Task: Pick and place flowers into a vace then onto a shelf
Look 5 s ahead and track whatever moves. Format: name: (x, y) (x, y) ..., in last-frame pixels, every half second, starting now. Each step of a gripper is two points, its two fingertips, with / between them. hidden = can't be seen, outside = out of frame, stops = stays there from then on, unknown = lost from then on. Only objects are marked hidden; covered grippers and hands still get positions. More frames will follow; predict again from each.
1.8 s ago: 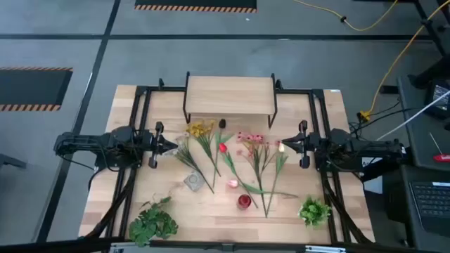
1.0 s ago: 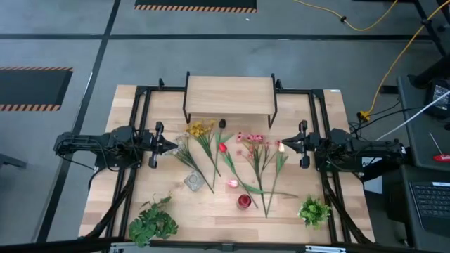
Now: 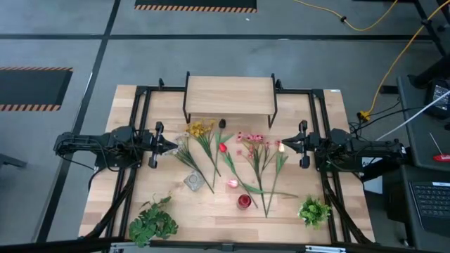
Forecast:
robot's left gripper: (178, 147)/(178, 147) (178, 147)/(178, 147) (178, 147)/(178, 147) (178, 147)/(178, 147) (178, 147)/(178, 147) (178, 147)/(178, 147) (178, 144)/(178, 144) (179, 139)/(179, 139) (182, 137)/(182, 137) (188, 137)/(188, 137) (192, 141)/(192, 142)
robot's right gripper: (282, 143)/(282, 141) (282, 143)/(282, 141) (282, 143)/(282, 141) (282, 143)/(282, 141) (282, 143)/(282, 141) (282, 143)/(282, 141) (282, 143)/(282, 141) (282, 143)/(282, 141) (283, 138)/(283, 136) (279, 137)/(279, 137) (272, 141)/(272, 141)

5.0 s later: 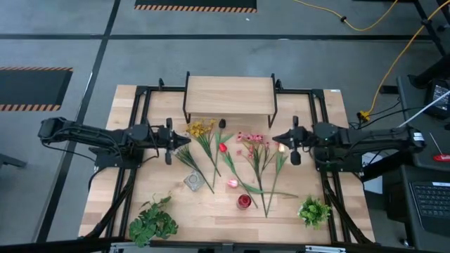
robot's right gripper: (272, 141)/(272, 141) (266, 152)/(266, 151) (265, 165)/(265, 165) (271, 176)/(271, 175) (268, 183)/(267, 180) (267, 193)/(266, 184) (264, 198)/(263, 189) (264, 199)/(263, 189) (263, 198)/(263, 189) (263, 196)/(262, 188) (263, 193)/(263, 191)

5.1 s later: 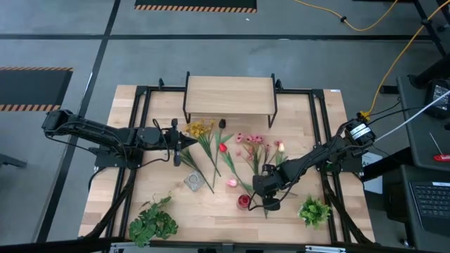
pink tulip: (257, 190) (258, 188) (258, 181) (256, 170) (253, 161) (253, 156) (258, 160) (258, 165) (249, 172) (249, 189) (246, 198)
robot's right gripper: (263, 192)/(263, 192) (263, 193)/(263, 193) (265, 186)/(265, 186) (263, 168)/(263, 168) (259, 158)/(259, 158) (255, 156)/(255, 156) (261, 157)/(261, 157) (259, 169)/(259, 169) (251, 179)/(251, 179) (250, 194)/(250, 194) (246, 203)/(246, 203)

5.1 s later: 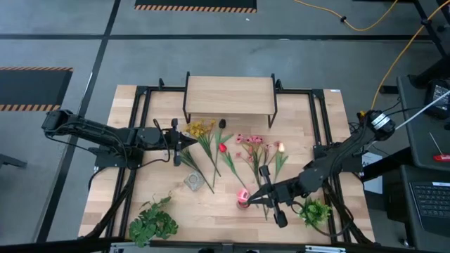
pink tulip: (245, 199) (240, 195) (241, 195) (237, 198) (236, 200) (236, 197) (234, 197) (235, 197) (238, 198) (240, 205) (238, 201)

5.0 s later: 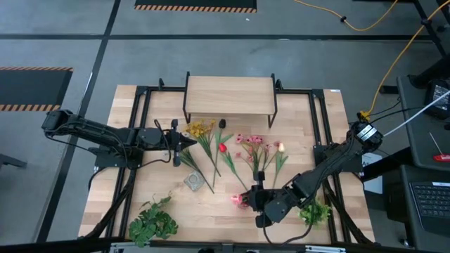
robot's right gripper: (242, 201)/(242, 196) (248, 199)/(248, 194) (254, 192)/(253, 187) (249, 169)/(249, 164) (247, 161)/(247, 158) (244, 155)/(244, 152) (238, 155)/(239, 152) (230, 157)/(231, 153) stops

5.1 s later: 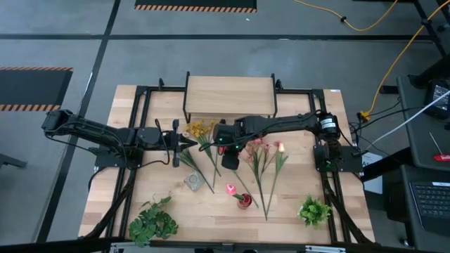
red tulip: (235, 171) (235, 171) (235, 171) (235, 171) (235, 171) (235, 171) (234, 172) (241, 166) (242, 161) (246, 148) (253, 140)
robot's right gripper: (228, 157)/(229, 152) (226, 160)/(229, 153) (227, 161)/(231, 154) (226, 162)/(229, 155) (227, 162)/(230, 156) (229, 164)/(232, 158) (228, 164)/(230, 158) (229, 161)/(230, 161) (231, 158)/(231, 158) (234, 141)/(234, 141) (243, 135)/(243, 135)

